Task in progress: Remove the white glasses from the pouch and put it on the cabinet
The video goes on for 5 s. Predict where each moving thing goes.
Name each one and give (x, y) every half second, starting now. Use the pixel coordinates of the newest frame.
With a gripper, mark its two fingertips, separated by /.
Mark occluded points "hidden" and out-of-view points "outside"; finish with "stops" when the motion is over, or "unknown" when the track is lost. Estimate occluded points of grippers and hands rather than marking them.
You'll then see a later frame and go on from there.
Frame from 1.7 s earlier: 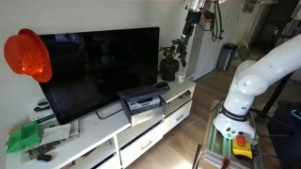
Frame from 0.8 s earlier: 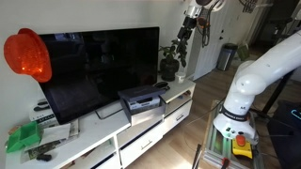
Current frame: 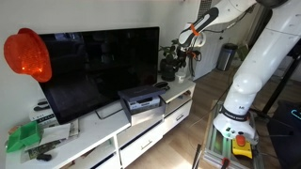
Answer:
gripper: (180, 68)/(174, 71) (180, 67)/(174, 69) (182, 73)/(176, 76) (177, 83)/(171, 85) (170, 86)/(164, 89) (165, 87)/(161, 90) (165, 88)/(161, 92) (165, 88)/(161, 92) (162, 89)/(160, 93) (161, 88)/(160, 93) (161, 88)/(161, 90)

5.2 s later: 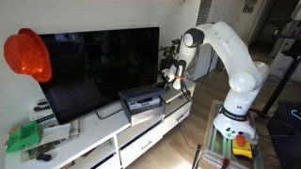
white glasses: (163, 87) (163, 87) (163, 87) (163, 87) (163, 87) (163, 87) (162, 86) (162, 86) (162, 86) (160, 85) (157, 84)
gripper: (162, 87)/(162, 88) (162, 88)/(162, 88) (162, 88)/(162, 88) (161, 87)/(161, 88) (160, 88)/(160, 88) (160, 87)/(160, 89) (160, 88)/(160, 88) (160, 88)/(160, 88) (159, 88)/(159, 88) (157, 86)/(157, 86) (155, 82)/(155, 82)

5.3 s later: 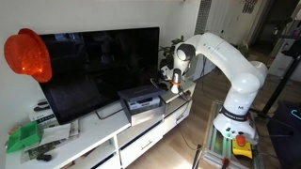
white glasses: (156, 83) (155, 81) (160, 78) (168, 79) (175, 82) (176, 84) (173, 88) (172, 89) (171, 90) stops
gripper: (154, 79)/(154, 79) (156, 76)/(156, 76) (161, 73)/(161, 73) (170, 74)/(170, 74) (177, 75)/(177, 75) (177, 79)/(177, 79) (173, 82)/(173, 82) (172, 85)/(172, 85) (170, 87)/(170, 87) (170, 89)/(170, 90) (169, 87)/(171, 92)

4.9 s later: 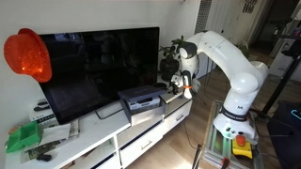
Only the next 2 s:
gripper: (169, 87)/(171, 92) (169, 85)/(171, 93) (169, 81)/(170, 88) (170, 76)/(168, 82) (172, 75)/(167, 78)

